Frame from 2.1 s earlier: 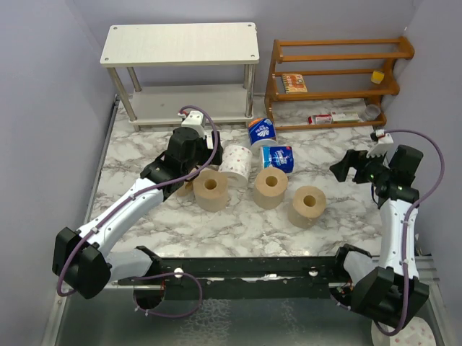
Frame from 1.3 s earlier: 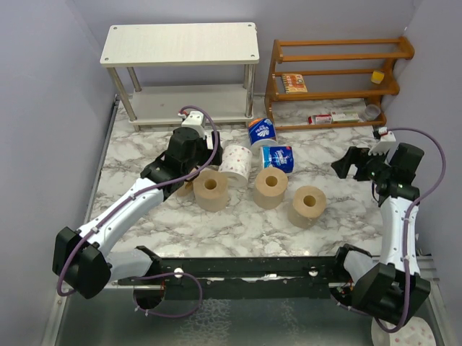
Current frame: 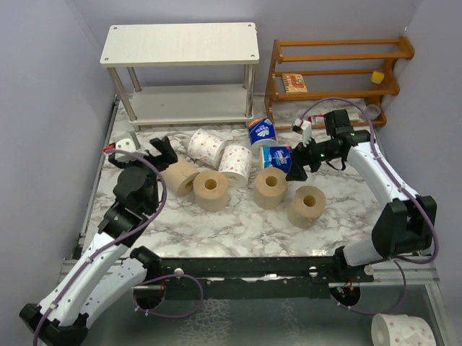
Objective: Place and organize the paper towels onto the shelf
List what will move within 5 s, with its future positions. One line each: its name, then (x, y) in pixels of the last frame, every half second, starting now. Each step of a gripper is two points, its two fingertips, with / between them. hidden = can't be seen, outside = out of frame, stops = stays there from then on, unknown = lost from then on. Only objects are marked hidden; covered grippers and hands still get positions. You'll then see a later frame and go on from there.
brown paper roll: (270, 187) (270, 187) (269, 188) (266, 188) (261, 171) (257, 138) (252, 141) stops
robot's left gripper: (140, 146)/(166, 137) (149, 139)/(177, 135) (154, 138)/(182, 137) (154, 138)/(182, 137) (155, 138)/(183, 137) (156, 138)/(184, 137) (158, 139)/(186, 138) stops
robot's right gripper: (286, 178)/(296, 165) (277, 174)/(284, 165) (277, 172)/(279, 171) (275, 172)/(276, 171) (269, 165)/(270, 165) (260, 102)/(261, 102) (254, 112)/(258, 112) (265, 117)/(272, 113) (247, 128)/(256, 121) (252, 127)/(262, 119) (251, 134)/(260, 126)

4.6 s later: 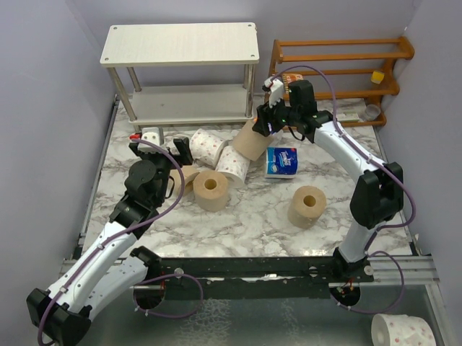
brown paper roll: (252, 141) (251, 142) (242, 141) (232, 129) (223, 103) (227, 95) (235, 92) stops
brown paper roll: (307, 207) (307, 207) (307, 207) (307, 207) (307, 207) (307, 207) (307, 207) (307, 207) (307, 207) (305, 202) (297, 179)
white dotted paper roll: (232, 167) (231, 167) (226, 171) stops
robot's right gripper: (252, 129)/(262, 121) (252, 136)/(259, 129) (251, 137)/(252, 136) (234, 111)/(235, 110) (217, 106)/(218, 104) (218, 89)/(218, 88) (228, 98)/(229, 95) (224, 112)/(235, 89) (275, 198)/(276, 169) (300, 226)/(302, 203) (306, 208)/(307, 202)

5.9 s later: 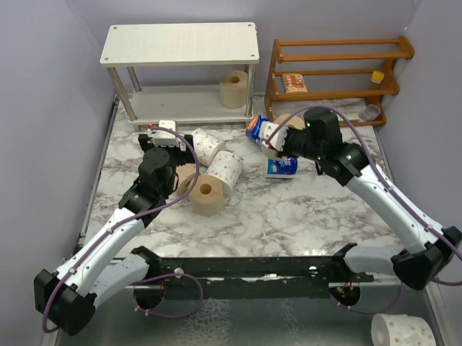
brown paper roll: (283, 136) (231, 103) (205, 106) (200, 99) (197, 91) stops
brown paper roll: (206, 195) (206, 195) (206, 195) (206, 195) (206, 195) (206, 195) (206, 195) (206, 195) hidden (206, 195) (204, 186)
robot's left gripper: (160, 138)/(189, 139) (153, 140)/(182, 138) (95, 156)/(122, 138) (101, 151)/(128, 135) (113, 142)/(141, 130) (168, 117)/(196, 124) (194, 183)/(216, 188) (201, 198)/(224, 213) (197, 196)/(215, 210) (204, 202)/(210, 207) (207, 199)/(211, 202)
robot's right gripper: (274, 138)/(274, 136) (217, 103)/(217, 101) (195, 111)/(195, 109) (189, 105)/(189, 103) (193, 107)/(194, 90) (224, 132)/(230, 102) (285, 184)/(298, 159) (290, 180)/(309, 163) stops

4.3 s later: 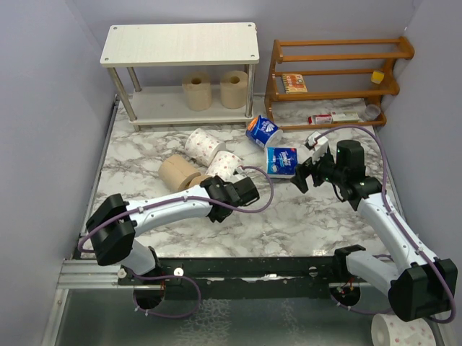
brown paper roll: (197, 91) (197, 91) (197, 91) (197, 91) (197, 91) (197, 90) (200, 85) (206, 84) stops
brown paper roll: (206, 195) (206, 191) (202, 174) (182, 148) (180, 118) (177, 98) (169, 97) (181, 96) stops
robot's left gripper: (202, 200)/(214, 211) (205, 202)/(209, 205) (212, 177)/(216, 181) (188, 151)/(192, 154) (188, 118)/(191, 120) (185, 97)/(188, 98) (174, 96)/(177, 98) (186, 93)/(191, 96) (187, 89)/(202, 99) (183, 132)/(207, 142) (187, 185)/(205, 196)

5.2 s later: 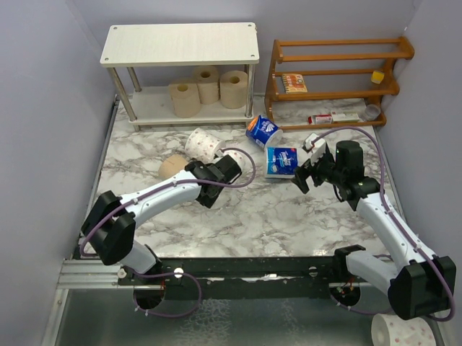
brown paper roll: (180, 176) (180, 176) (180, 176) (180, 176) (179, 173) (178, 163) (172, 162) (165, 177) (164, 176) (165, 176) (162, 173)
robot's left gripper: (184, 188)/(200, 199) (177, 181)/(192, 190) (175, 182)/(187, 187) (178, 184)/(187, 188) (182, 184)/(183, 185) (175, 168)/(177, 168) (166, 153)/(167, 153) (174, 138)/(175, 138) (168, 156)/(184, 150) (177, 160)/(190, 159) (176, 158)/(189, 161)

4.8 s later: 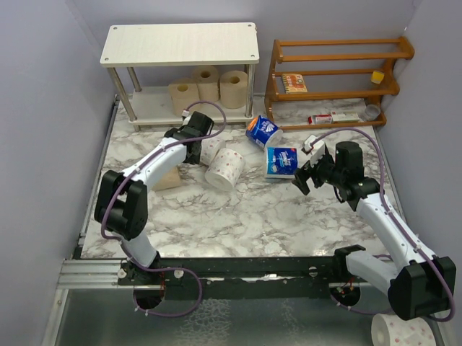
brown paper roll: (185, 97) (185, 97) (185, 97) (185, 97) (185, 97) (185, 97) (185, 97) (184, 94) (182, 89) stops
brown paper roll: (162, 173) (162, 172) (162, 172) (161, 172) (161, 172) (170, 136) (174, 133) (170, 109) (154, 105) stops
robot's left gripper: (176, 159)/(188, 160) (173, 155)/(186, 159) (172, 162)/(182, 166) (171, 165)/(175, 167) (172, 164)/(175, 165) (161, 125)/(164, 124) (167, 110)/(169, 109) (158, 90)/(159, 90) (150, 88)/(151, 88) (143, 87)/(150, 85) (131, 95)/(147, 90)
robot's right gripper: (292, 180)/(309, 163) (292, 181)/(308, 164) (292, 182)/(308, 165) (292, 183)/(308, 165) (291, 183)/(307, 166) (291, 183)/(307, 166) (291, 184)/(306, 167) stops

